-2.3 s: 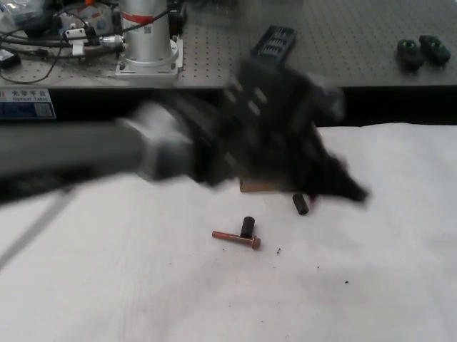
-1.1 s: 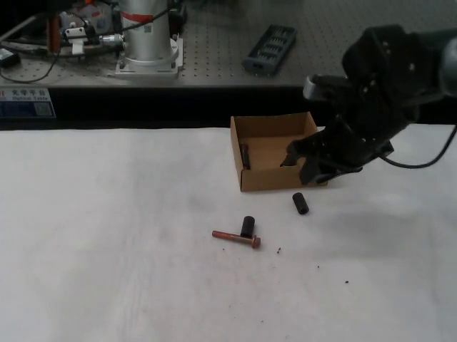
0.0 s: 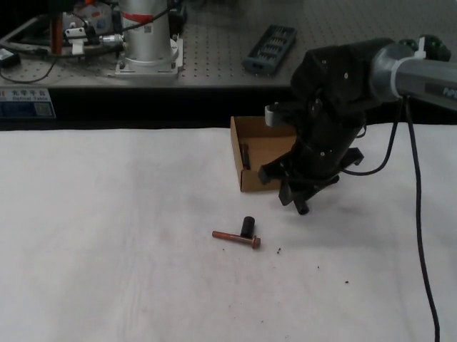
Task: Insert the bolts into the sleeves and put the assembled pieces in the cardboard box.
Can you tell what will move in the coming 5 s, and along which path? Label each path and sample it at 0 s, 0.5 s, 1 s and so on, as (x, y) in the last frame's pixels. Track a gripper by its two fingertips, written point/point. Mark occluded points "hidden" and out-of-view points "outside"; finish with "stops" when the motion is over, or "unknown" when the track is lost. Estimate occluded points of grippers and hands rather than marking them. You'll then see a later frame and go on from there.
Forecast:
copper bolt: (56, 25) (54, 23) (47, 15) (42, 10) (48, 18) (57, 31) (151, 15) (211, 35) (258, 66) (298, 95) (312, 115)
black sleeve: (301, 204) (299, 202) (301, 201) (302, 202) (303, 191) (303, 172) (322, 180) (328, 179) (330, 175) (329, 174) (316, 188)
robot's left gripper: outside outside outside outside outside outside outside (276, 20)/(282, 17) (299, 49)/(303, 44) (293, 101)/(297, 96) (320, 120)/(325, 116)
robot's right gripper: (287, 200)/(304, 196) (289, 206)/(306, 202) (298, 197)/(314, 193) (297, 206)/(310, 203) (302, 211)/(309, 210) (302, 189)/(309, 187) (332, 191)/(340, 190) (321, 190)/(327, 190) (322, 200)/(327, 200) (325, 191)/(329, 190) (301, 213)/(305, 212)

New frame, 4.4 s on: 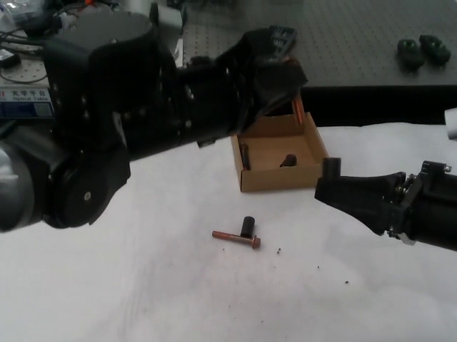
copper bolt: (295, 91) (309, 111) (323, 130) (317, 137) (312, 144) (309, 150) (317, 154) (316, 156) (312, 158) hidden hidden
black sleeve: (331, 172) (318, 186) (306, 199) (307, 199) (308, 199) (309, 199) (310, 198) (314, 196) (319, 194) (317, 203) (316, 212)
robot's left gripper: (292, 86)/(296, 81) (313, 117)/(318, 112) (323, 123)/(328, 119) (316, 147)/(321, 145) (311, 144)/(316, 142) (310, 141)/(315, 138) (322, 149)/(328, 147) (321, 140)/(328, 138) (313, 149)/(319, 147) (319, 171)/(325, 169) (320, 188)/(331, 187)
robot's right gripper: (326, 187)/(330, 187) (303, 212)/(307, 211) (302, 215)/(306, 214) (302, 219)/(306, 218) (304, 217)/(308, 216) (306, 213)/(310, 212) (306, 213)/(310, 212) (309, 208)/(313, 207) (317, 207)/(321, 207) (313, 222)/(317, 221) (313, 225)/(316, 224)

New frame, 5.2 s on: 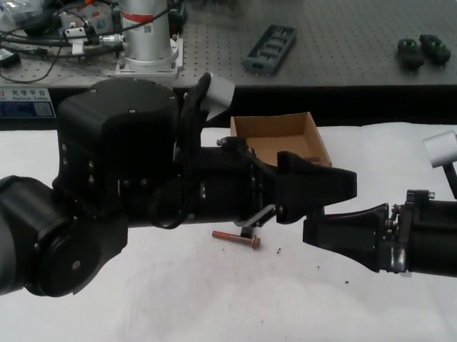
copper bolt: hidden (316, 197) (311, 135) (276, 76) (261, 101) (277, 159) (275, 159) (273, 160) stops
black sleeve: (315, 216) (316, 183) (310, 123) (275, 66) (258, 94) (274, 155) (273, 155) stops
robot's left gripper: (319, 190)/(346, 189) (296, 143)/(318, 143) (239, 127)/(259, 123) (206, 110)/(225, 105) (182, 112)/(200, 106) (183, 115)/(199, 103) (182, 116)/(199, 106) (165, 178)/(183, 187) (240, 232)/(257, 246) (248, 226)/(258, 246) (234, 251)/(232, 273)
robot's right gripper: (314, 225)/(317, 224) (314, 195)/(317, 194) (321, 132)/(325, 131) (271, 88)/(275, 89) (264, 106)/(268, 108) (278, 131)/(297, 135) (302, 108)/(321, 109) (333, 125)/(352, 124) (388, 143)/(410, 142) (434, 152)/(449, 151) outside

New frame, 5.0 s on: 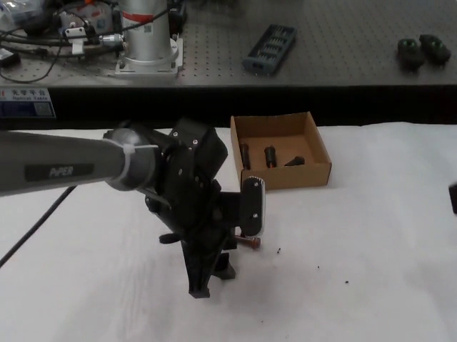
copper bolt: (237, 239) (237, 238) (238, 237) (238, 237) (238, 237) (238, 238) (236, 242) (235, 246) (234, 244) (232, 238) (203, 106)
black sleeve: (248, 227) (248, 227) (248, 226) (250, 226) (251, 226) (253, 226) (253, 227) (252, 227) (252, 224) (252, 219) (252, 217)
robot's left gripper: (234, 251)/(232, 273) (235, 224)/(232, 245) (228, 234)/(224, 255) (235, 219)/(233, 238) (241, 227)/(238, 246) (247, 235)/(245, 252) (245, 240)/(243, 252) (242, 241)/(241, 252) (238, 245)/(236, 256) (235, 248)/(235, 253) (244, 133)/(249, 133)
robot's right gripper: outside outside (455, 225)/outside (450, 220)/outside (450, 220)/outside (440, 242)/(447, 241) (439, 242)/(447, 242) (439, 242)/(447, 242) (439, 244)/(445, 243) (439, 244)/(445, 243) (387, 211)/(397, 214)

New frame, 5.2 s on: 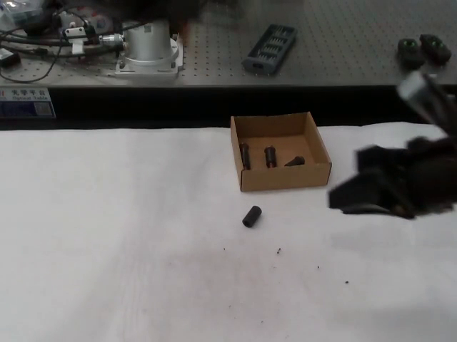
copper bolt: (183, 20) hidden hidden hidden hidden (72, 97) (94, 125) (115, 152) (175, 134) (244, 122) (300, 169)
black sleeve: (252, 217) (252, 217) (252, 217) (252, 217) (252, 217) (258, 217) (271, 218) (285, 219) hidden hidden (314, 256)
robot's left gripper: (197, 22)/(203, 22) outside outside outside (56, 67)/(63, 66) (74, 103)/(80, 101) (85, 133)/(90, 130) (108, 150)/(113, 148) (146, 148)/(150, 146) (239, 118)/(243, 116) (297, 168)/(301, 167)
robot's right gripper: (342, 201)/(352, 206) (256, 171)/(274, 185) (259, 217)/(276, 232) (252, 205)/(269, 218) (246, 208)/(264, 219) (249, 214)/(264, 222) (254, 216)/(262, 221) (269, 221)/(278, 221) (320, 173)/(329, 171) (331, 227)/(339, 225) (310, 251)/(314, 246)

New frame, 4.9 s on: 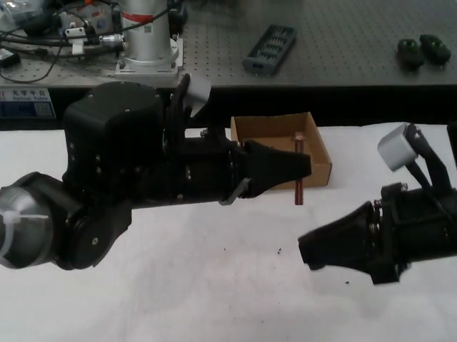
copper bolt: (299, 169) (301, 168) (304, 168) (303, 172) (294, 188) (293, 184) (296, 184) (298, 188) (299, 190) stops
black sleeve: (313, 256) (314, 252) (315, 247) (316, 242) (316, 242) (314, 246) (313, 248) (312, 248) (311, 249) (309, 245) (308, 242)
robot's left gripper: (299, 168)/(303, 167) (291, 173)/(294, 171) (290, 162)/(294, 159) (308, 164)/(312, 161) (294, 195)/(298, 193) (294, 183)/(297, 181) (295, 183)/(299, 182) (299, 189)/(302, 187) (300, 190)/(303, 189) (302, 194)/(305, 193) (304, 194)/(307, 194)
robot's right gripper: (309, 241)/(313, 237) (311, 249)/(315, 242) (311, 239)/(315, 233) (313, 234)/(317, 228) (312, 233)/(317, 228) (310, 238)/(314, 233) (310, 238)/(314, 233) (308, 239)/(312, 234) (308, 240)/(311, 235) (305, 236)/(309, 231) (305, 227)/(309, 223)

